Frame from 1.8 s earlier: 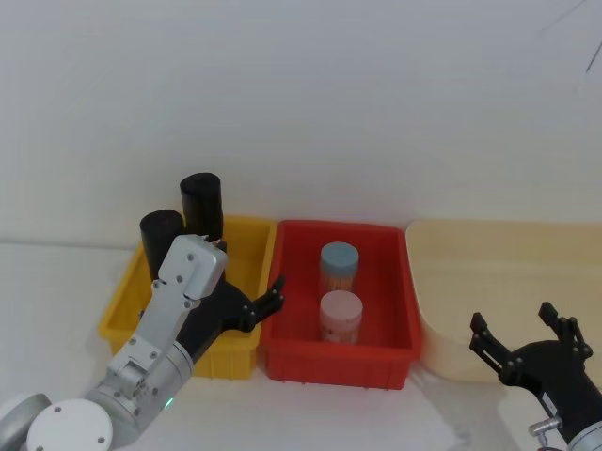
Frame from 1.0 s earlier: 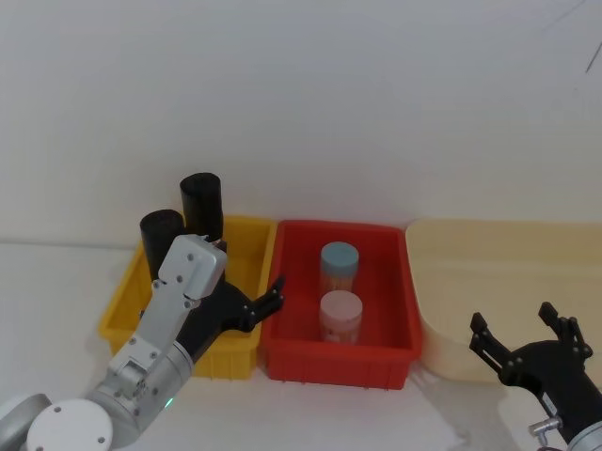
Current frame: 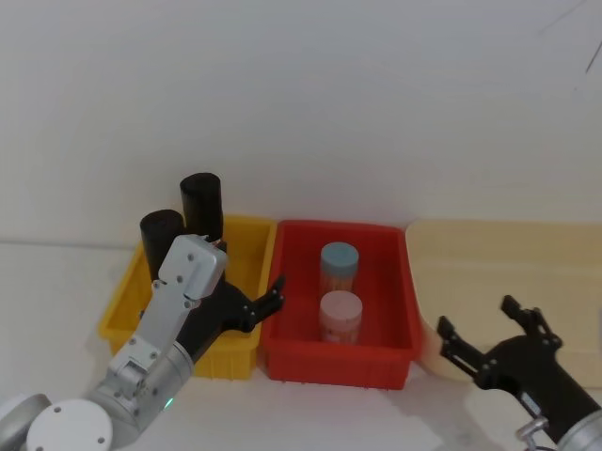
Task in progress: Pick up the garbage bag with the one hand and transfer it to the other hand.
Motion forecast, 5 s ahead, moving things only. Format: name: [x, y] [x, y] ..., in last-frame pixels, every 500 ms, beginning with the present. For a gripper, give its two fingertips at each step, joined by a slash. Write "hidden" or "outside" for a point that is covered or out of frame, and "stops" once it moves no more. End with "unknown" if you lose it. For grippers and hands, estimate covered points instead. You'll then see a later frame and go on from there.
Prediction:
pink-lidded toothpick jar: [340, 322] [340, 322] [340, 322] [340, 322] [337, 322] [342, 314] [376, 274] [436, 229] [460, 265] [471, 296] [492, 300]
robot's right gripper: [439, 322]/[499, 300] [371, 321]/[425, 289] [333, 316]/[383, 281] [313, 321]/[360, 283] [309, 318]/[349, 286] [314, 313]/[344, 288] [350, 257]/[384, 235] [426, 199]/[464, 181] [445, 224]/[481, 206] [439, 243]/[492, 214] [440, 246]/[493, 218]

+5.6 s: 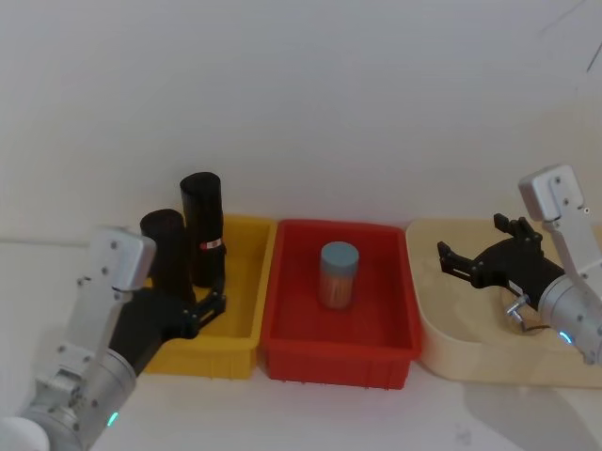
black garbage bag roll: [168, 270] [168, 270] [168, 270] [161, 265] [158, 263] [182, 221] [233, 175] [295, 169] [331, 179] [346, 174] [349, 173]
robot's left gripper: [158, 253]/[222, 277] [129, 241]/[193, 263] [127, 228]/[186, 249] [138, 227]/[175, 240] [143, 228]/[169, 237] [161, 192]/[183, 200] [216, 126]/[239, 134] [284, 132]/[305, 141] [324, 139]/[343, 149] [339, 136]/[358, 147] [343, 135]/[362, 146]
robot's right gripper: [440, 248]/[493, 219] [441, 248]/[493, 219] [440, 248]/[493, 219] [440, 248]/[493, 219] [440, 248]/[493, 219] [440, 248]/[493, 219] [440, 248]/[493, 219] [440, 248]/[493, 219] [440, 248]/[493, 219] [424, 248]/[475, 217] [372, 241]/[418, 206]

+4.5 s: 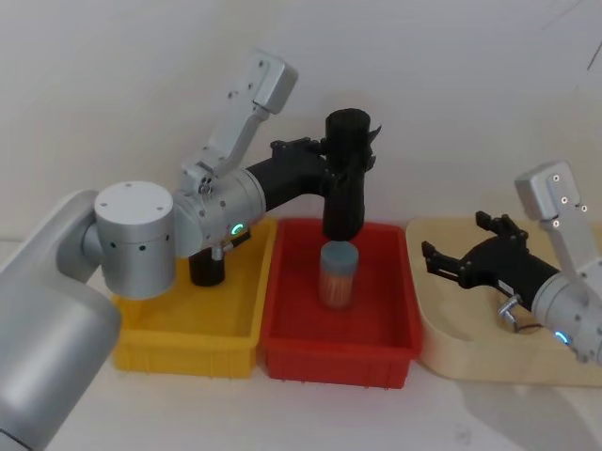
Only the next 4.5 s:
black garbage bag roll: [346, 174] [349, 173] [351, 173] [352, 172] [354, 171] [361, 167] [401, 163] [441, 159] [442, 207] [443, 246]
robot's left gripper: [339, 136]/[358, 147] [343, 135]/[362, 146] [345, 135]/[364, 146] [345, 135]/[364, 146] [345, 135]/[364, 146] [346, 135]/[365, 146] [340, 131]/[371, 149] [330, 126]/[380, 156] stops
robot's right gripper: [424, 248]/[475, 217] [372, 241]/[418, 206] [339, 222]/[384, 191] [324, 207]/[370, 179] [322, 198]/[356, 178] [340, 190]/[365, 177] [392, 177]/[419, 166] [416, 185]/[444, 175] [424, 228]/[454, 215] [420, 252]/[468, 230]

